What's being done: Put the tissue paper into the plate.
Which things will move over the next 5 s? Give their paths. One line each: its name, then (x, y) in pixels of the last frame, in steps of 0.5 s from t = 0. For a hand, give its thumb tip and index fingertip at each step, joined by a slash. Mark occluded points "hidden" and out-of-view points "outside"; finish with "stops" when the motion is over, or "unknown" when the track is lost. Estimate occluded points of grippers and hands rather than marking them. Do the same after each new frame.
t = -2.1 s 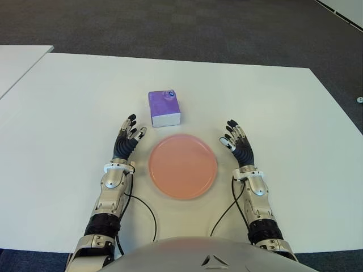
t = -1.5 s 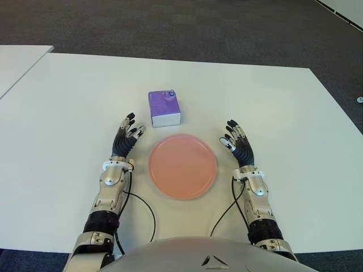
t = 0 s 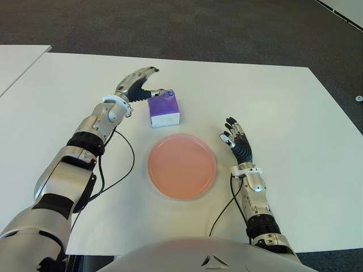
left robot hand: (164, 91)/(158, 70) (168, 104)/(164, 83) (172, 116)/(171, 96) (172, 120)/(172, 100) (171, 121)/(172, 100) (170, 122)/(171, 102) (168, 124)/(170, 103) (168, 125)/(170, 104) (167, 126)/(170, 105) (166, 127)/(171, 106) (165, 126)/(172, 107)
right robot hand: (221, 135)/(229, 118) (220, 135)/(229, 118) (220, 135)/(229, 117) (220, 136)/(228, 117) (220, 136)/(227, 117) (219, 136)/(227, 117) (219, 137)/(227, 118) (219, 137)/(227, 118) (218, 139)/(226, 120) (216, 141)/(224, 121) (216, 142)/(223, 122)

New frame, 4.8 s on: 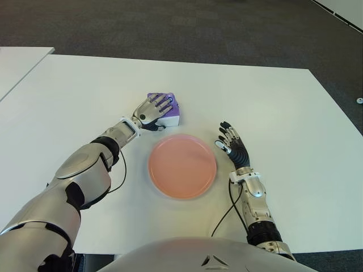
purple tissue pack: (164, 109) (164, 109) (165, 108) (165, 108) (163, 109) (159, 110) (159, 110) (159, 110) (153, 109) (150, 95) (153, 68)
left robot hand: (165, 127)/(172, 107) (165, 126)/(173, 108) (164, 125)/(174, 108) (164, 125)/(174, 108) (164, 124)/(172, 106) (162, 124)/(171, 103) (162, 124)/(170, 103) (162, 124)/(170, 103) (158, 121)/(162, 100) (155, 107)/(155, 84) (159, 83)/(157, 54)

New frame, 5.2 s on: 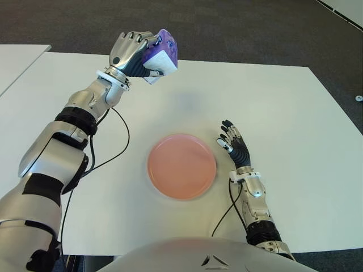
purple tissue pack: (157, 57) (166, 63) (180, 100) (184, 131) (182, 142) (183, 147) (185, 152) (184, 157) (181, 159) (176, 160) (169, 161)
left robot hand: (162, 74)/(159, 41) (170, 82)/(165, 47) (178, 118)/(180, 86) (179, 146)/(188, 117) (178, 156)/(189, 128) (179, 161)/(191, 134) (182, 167)/(193, 142) (179, 173)/(191, 151) (175, 175)/(188, 153) (168, 176)/(183, 154) (165, 167)/(183, 144)

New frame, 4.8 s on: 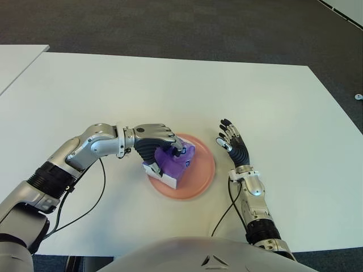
left robot hand: (162, 175)/(179, 153) (169, 155)/(189, 130) (184, 120)/(195, 97) (147, 91)/(166, 68) (109, 88)/(134, 64) (124, 108)/(129, 87) (136, 123)/(124, 104) (138, 126)/(125, 107) (141, 130)/(128, 112) (145, 132)/(134, 116) (148, 133)/(137, 118)

